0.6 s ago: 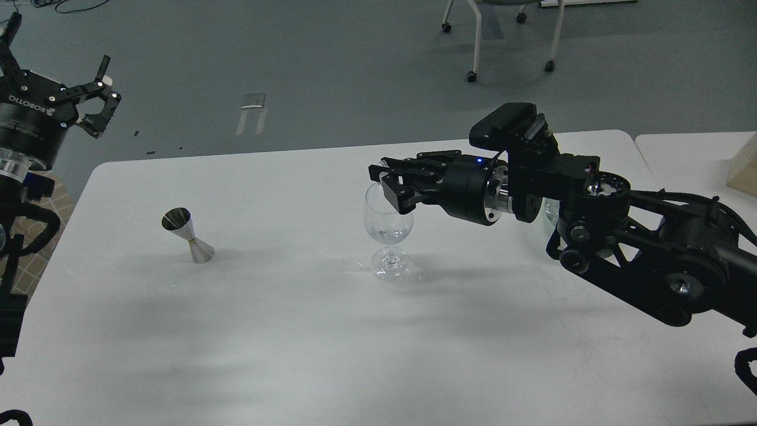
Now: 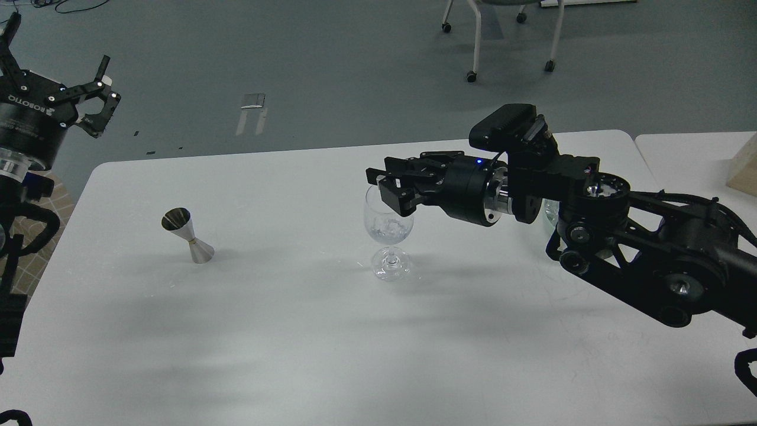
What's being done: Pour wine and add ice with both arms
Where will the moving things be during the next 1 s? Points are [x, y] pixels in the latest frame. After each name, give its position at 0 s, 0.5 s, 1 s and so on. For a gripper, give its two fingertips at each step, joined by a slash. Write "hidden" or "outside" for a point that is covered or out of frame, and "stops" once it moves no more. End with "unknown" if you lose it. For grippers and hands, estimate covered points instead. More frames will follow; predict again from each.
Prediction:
robot's right gripper: [365, 184]/[390, 168] [343, 106]/[388, 91] outside

